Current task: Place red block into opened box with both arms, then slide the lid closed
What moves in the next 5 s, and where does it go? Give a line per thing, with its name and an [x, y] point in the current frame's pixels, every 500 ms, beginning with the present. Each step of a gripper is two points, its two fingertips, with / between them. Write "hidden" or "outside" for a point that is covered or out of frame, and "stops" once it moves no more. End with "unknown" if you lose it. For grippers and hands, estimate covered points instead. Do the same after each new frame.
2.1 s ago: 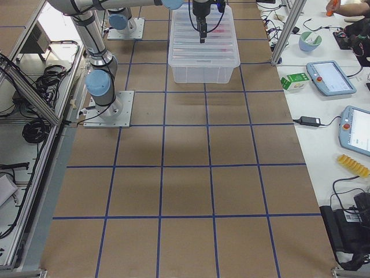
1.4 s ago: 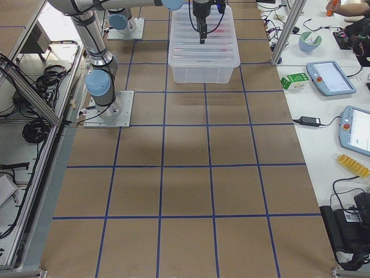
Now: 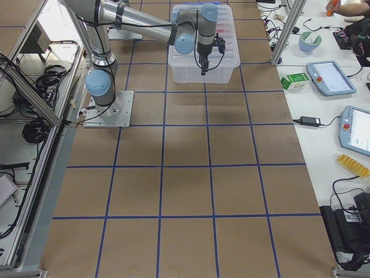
clear plastic box lid: [203, 35] [204, 42] [205, 49] [205, 52] [205, 55] stops
right gripper (near arm): [203, 75]/[203, 72] [204, 85]/[204, 82] [205, 94]/[205, 91] [204, 98]/[204, 95] [204, 102]/[204, 99] [204, 97]/[204, 95] [204, 74]/[204, 71] [205, 50]/[205, 47] [204, 46]/[204, 43] stops

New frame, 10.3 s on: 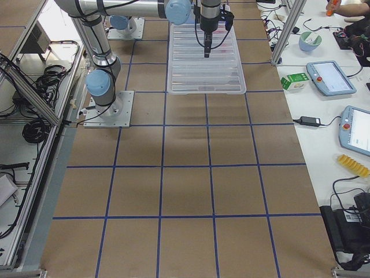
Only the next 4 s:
clear plastic box lid: [205, 57] [205, 57] [205, 57] [206, 55] [206, 53] [205, 45] [204, 38] stops
right gripper (near arm): [207, 57]/[207, 55] [208, 89]/[210, 86] [209, 109]/[213, 106] [209, 107]/[214, 103] [210, 105]/[215, 101] [212, 92]/[217, 89] [212, 82]/[217, 78] [213, 71]/[218, 67] [216, 60]/[220, 56]
left gripper (far arm): [199, 19]/[199, 14] [203, 14]/[203, 10] [205, 11]/[205, 8] outside outside outside outside outside outside

